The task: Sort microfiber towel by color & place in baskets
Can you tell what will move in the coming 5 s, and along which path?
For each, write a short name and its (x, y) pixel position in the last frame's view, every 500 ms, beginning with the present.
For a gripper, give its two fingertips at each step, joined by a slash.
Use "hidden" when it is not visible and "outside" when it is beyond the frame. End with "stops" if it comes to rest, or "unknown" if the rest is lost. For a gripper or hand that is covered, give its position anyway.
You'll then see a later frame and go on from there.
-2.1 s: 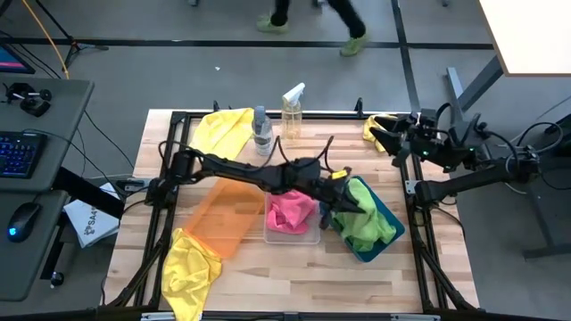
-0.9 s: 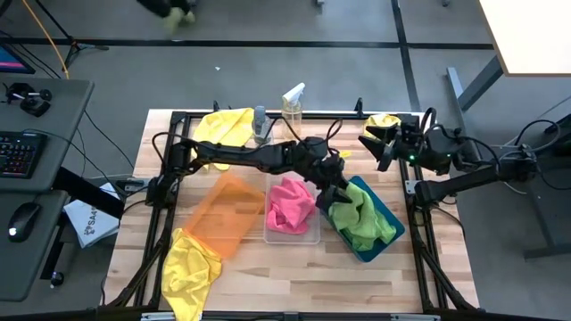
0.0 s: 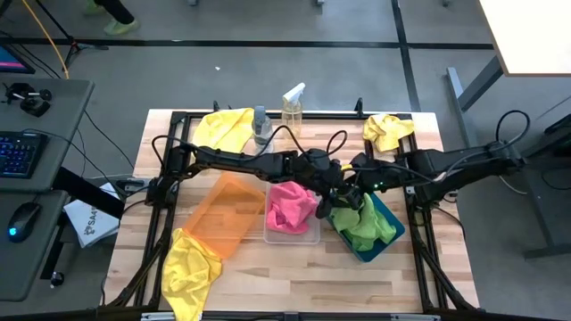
yellow towel: (221, 137) (221, 137) (221, 137) (221, 137) (221, 137) (221, 137) (221, 137) (220, 140) (220, 145) (224, 159) (227, 173)
robot's left gripper: (352, 193)/(350, 206) (329, 181)/(327, 193) (291, 151)/(291, 163) (265, 132)/(267, 143) (262, 132)/(264, 143) (238, 127)/(246, 135) (213, 132)/(223, 136) (216, 136)/(225, 140) (221, 147)/(222, 147) (218, 126)/(218, 126) (215, 160)/(215, 160)
robot's right gripper: (338, 192)/(345, 182) (350, 195)/(358, 185) (352, 217)/(360, 207) (357, 221)/(366, 212) (348, 220)/(356, 210) (342, 185)/(352, 176) (343, 182)/(352, 173) (342, 182)/(352, 173) (341, 182)/(351, 173) stops

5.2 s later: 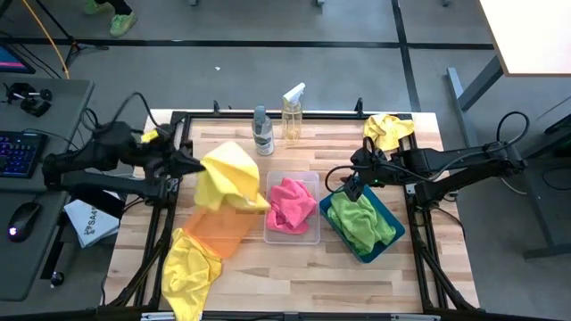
yellow towel: (228, 178) (226, 193) (224, 206) (224, 216) (227, 218) (227, 217) (227, 216) (227, 216) (227, 216) (227, 216) hidden
yellow towel: (189, 273) (189, 273) (189, 273) (189, 273) (189, 273) (189, 273) (189, 273) (189, 274) (190, 278) (206, 288) (241, 225)
robot's left gripper: (208, 167)/(208, 167) (211, 182)/(211, 182) (209, 197)/(209, 197) (223, 210)/(223, 210) (235, 211)/(235, 212) (223, 211)/(224, 222) (202, 236)/(202, 250) (183, 262)/(185, 277) (187, 265)/(190, 278) (196, 288)/(196, 289) (230, 222)/(230, 222)

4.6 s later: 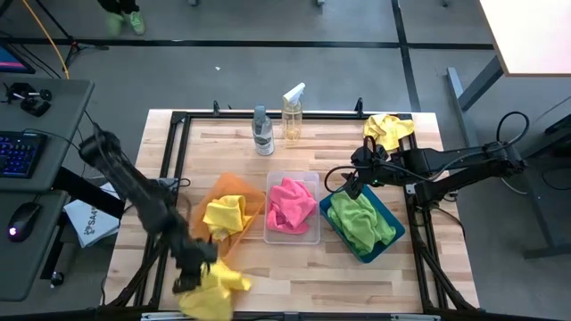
yellow towel: (211, 291) (239, 221) (232, 206) (230, 208) (230, 206) (232, 202) (232, 207) stops
robot's left gripper: (199, 285)/(199, 285) (229, 214)/(229, 214) (215, 181)/(215, 181) (210, 189)/(210, 189) (213, 177)/(213, 177) (228, 186)/(228, 186) (219, 218)/(219, 218) (216, 220)/(217, 221) (210, 208)/(212, 217) (225, 169)/(231, 177) (239, 148)/(246, 154)
robot's right gripper: (342, 175)/(351, 164) (342, 174)/(351, 164) (342, 170)/(352, 161) (345, 169)/(356, 160) (345, 165)/(356, 157) (345, 164)/(357, 156) (345, 164)/(357, 155) (345, 163)/(357, 155) (346, 158)/(359, 152) (370, 145)/(383, 145) (376, 132)/(389, 135)

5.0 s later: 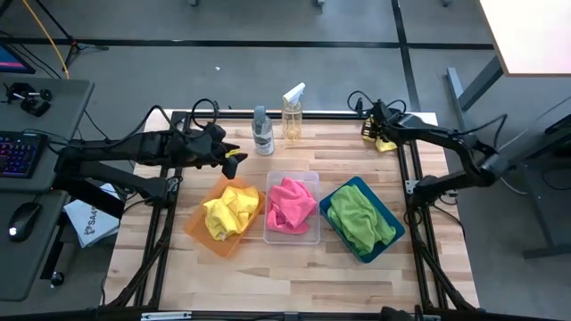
crumpled yellow towel: (385, 133) (385, 135) (372, 150) (344, 129) (289, 166) (257, 190) (225, 215) stops
robot's left gripper: (239, 148)/(246, 154) (241, 150)/(247, 156) (238, 146)/(245, 153) (231, 119)/(238, 127) (229, 111)/(237, 118) (226, 109)/(234, 116) (225, 109)/(233, 116) stops
robot's right gripper: (376, 132)/(389, 135) (373, 134)/(385, 138) (364, 157)/(365, 157) (344, 133)/(344, 133) (289, 167)/(289, 167) (233, 198)/(233, 198) (228, 217)/(228, 217) (236, 216)/(238, 204) (244, 201)/(244, 190) (232, 212)/(232, 212) (231, 204)/(231, 204)

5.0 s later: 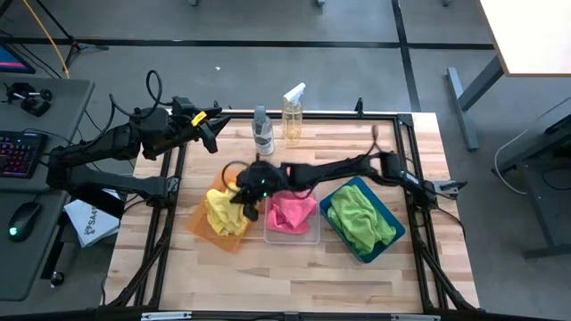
robot's left gripper: (222, 109)/(229, 116) (226, 114)/(232, 124) (233, 131)/(237, 140) (232, 124)/(236, 133) (232, 124)/(236, 134) (237, 141)/(238, 149) (232, 160)/(231, 160) (221, 162)/(221, 162) (223, 166)/(223, 166) stops
robot's right gripper: (231, 204)/(231, 204) (258, 182)/(258, 182) (309, 176)/(309, 176) (341, 176)/(341, 176) (344, 174)/(344, 174) (344, 173)/(344, 173) (344, 171)/(344, 171) (344, 172)/(344, 172) (344, 175)/(344, 175) (345, 181)/(345, 181) (360, 179)/(360, 179)

